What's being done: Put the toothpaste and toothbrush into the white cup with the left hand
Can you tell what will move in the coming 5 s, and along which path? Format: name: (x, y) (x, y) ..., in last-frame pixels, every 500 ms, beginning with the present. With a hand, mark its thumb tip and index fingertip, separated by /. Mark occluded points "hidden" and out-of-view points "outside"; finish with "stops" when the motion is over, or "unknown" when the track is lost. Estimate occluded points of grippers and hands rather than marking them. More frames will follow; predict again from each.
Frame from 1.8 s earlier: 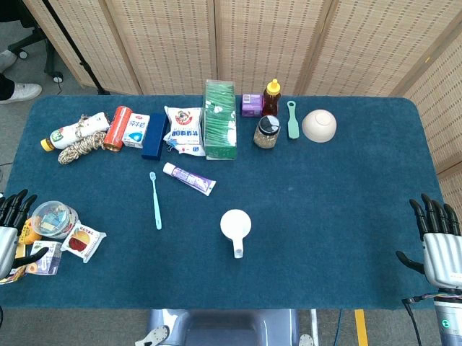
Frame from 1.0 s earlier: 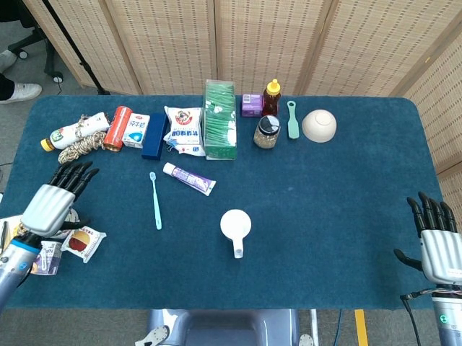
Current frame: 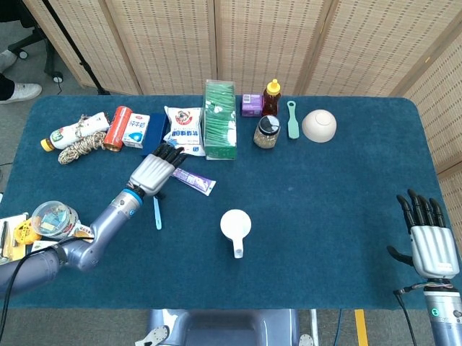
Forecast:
purple toothpaste tube: (190, 179) (190, 179) (189, 181) (183, 188) (185, 186) (197, 195) (217, 215) (233, 221) (242, 223) stops
left robot hand: (164, 196)/(187, 155) (175, 192)/(196, 161) (183, 190)/(201, 169) (181, 192)/(194, 179) (184, 193)/(194, 178) (196, 206)/(203, 186) (217, 227)/(222, 206) (236, 233)/(239, 214) (241, 229)/(253, 198) (230, 219)/(246, 178) (191, 208)/(210, 175)

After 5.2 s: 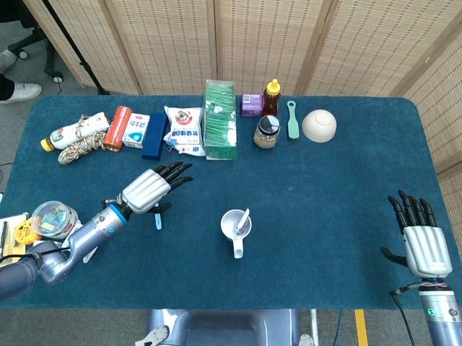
light blue toothbrush: (156, 201) (156, 201) (156, 201) (156, 201) (156, 201) (156, 201) (158, 199) (164, 197) (174, 198) (189, 211) (208, 222)
left robot hand: (170, 205)/(193, 179) (154, 210)/(174, 193) (155, 215)/(171, 205) (157, 215)/(170, 209) (159, 215)/(171, 210) (160, 215)/(170, 211) (162, 211)/(171, 206) (165, 206)/(174, 201) (169, 206)/(178, 201) (179, 216)/(188, 213) (197, 226)/(207, 223)

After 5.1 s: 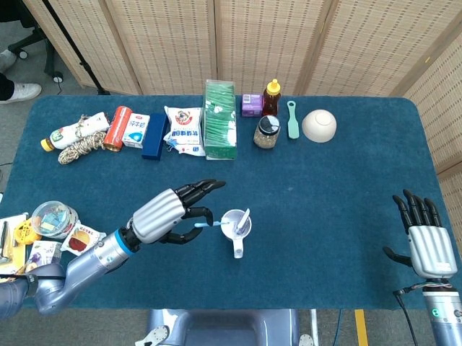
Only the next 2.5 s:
light blue toothbrush: (212, 224) (224, 223) (230, 223) (232, 221) (233, 222) (233, 229)
left robot hand: (201, 228)/(211, 225) (216, 228)/(225, 224) (223, 226)/(232, 222) (225, 222)/(234, 219) (226, 220)/(234, 218) (224, 219)/(240, 198)

